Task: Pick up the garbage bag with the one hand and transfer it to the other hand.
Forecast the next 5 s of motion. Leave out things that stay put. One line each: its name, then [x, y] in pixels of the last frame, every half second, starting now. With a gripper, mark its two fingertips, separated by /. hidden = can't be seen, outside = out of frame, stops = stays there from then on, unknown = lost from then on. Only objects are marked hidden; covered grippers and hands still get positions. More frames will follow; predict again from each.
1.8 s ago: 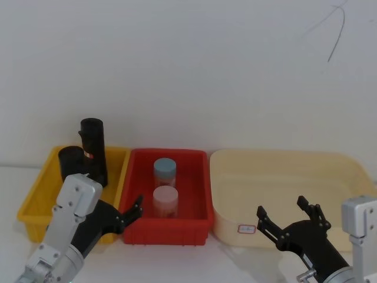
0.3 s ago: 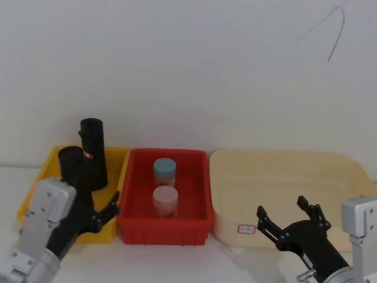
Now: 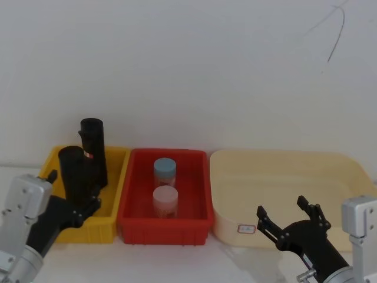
black garbage bag roll: [77, 183] [77, 183] [77, 183] [77, 183] [80, 178] [95, 157] [128, 134] [164, 128] [198, 131] [214, 133] [219, 134]
robot's left gripper: [59, 172]/[100, 189] [46, 168]/[87, 181] [50, 162]/[89, 174] [62, 156]/[95, 166] [72, 152]/[92, 158] [84, 129]/[104, 136] [122, 100]/[141, 111] [169, 92]/[188, 106] [202, 97]/[219, 111] [213, 99]/[230, 113] [216, 99]/[233, 114]
robot's right gripper: [258, 209]/[297, 198] [258, 209]/[297, 198] [258, 209]/[296, 198] [258, 209]/[296, 198] [258, 209]/[296, 198] [258, 209]/[296, 198] [258, 209]/[296, 198] [249, 210]/[287, 196] [248, 209]/[287, 195] [246, 206]/[284, 191] [225, 198]/[262, 179]

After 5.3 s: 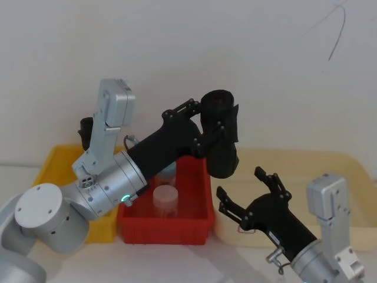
black garbage bag roll: [220, 134] [220, 134] [220, 134] [220, 134] [220, 134] [222, 136] [234, 136] [275, 147] [303, 154] [316, 180] [319, 182]
robot's left gripper: [217, 99]/[234, 114] [217, 99]/[234, 114] [217, 99]/[234, 114] [217, 99]/[234, 114] [217, 99]/[234, 114] [217, 99]/[235, 114] [210, 94]/[241, 121] stops
robot's right gripper: [217, 189]/[253, 169] [208, 180]/[244, 160] [198, 170]/[234, 149] [197, 163]/[232, 143] [201, 160]/[223, 147] [206, 160]/[223, 150] [215, 157]/[233, 148] [243, 152]/[261, 146] [275, 163]/[292, 159] [298, 172]/[328, 166] [305, 151]/[343, 143]

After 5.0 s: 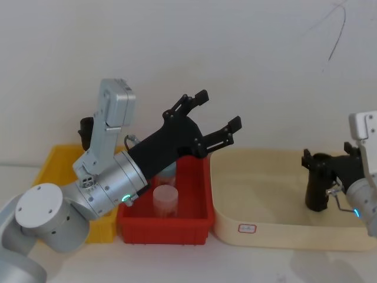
black garbage bag roll: [319, 182] [271, 196] [267, 200] stops
robot's left gripper: [210, 94]/[241, 121] [210, 94]/[241, 121] [206, 93]/[238, 120] [167, 89]/[203, 115] [136, 89]/[173, 112] [125, 89]/[164, 112] [122, 89]/[161, 112] stops
robot's right gripper: [305, 151]/[343, 143] [286, 137]/[325, 126] [244, 159]/[279, 144] [203, 185]/[235, 167] [181, 195]/[212, 175] [167, 196]/[196, 176] [153, 199]/[181, 178] [152, 204]/[179, 183] [158, 203]/[184, 183] [158, 204]/[184, 184] [151, 206]/[175, 188]

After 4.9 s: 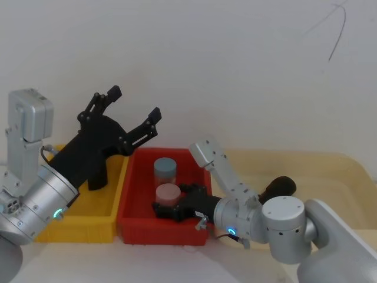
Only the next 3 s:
small jar with pink lid: [168, 200] [166, 199] [184, 174] [232, 159] [287, 171] [314, 202] [316, 205]
robot's right gripper: [151, 207]/[177, 187] [152, 199]/[170, 186] [166, 171]/[185, 160] [220, 148]/[240, 139] [277, 160]/[298, 153] [306, 177]/[336, 171] [301, 173]/[335, 164]

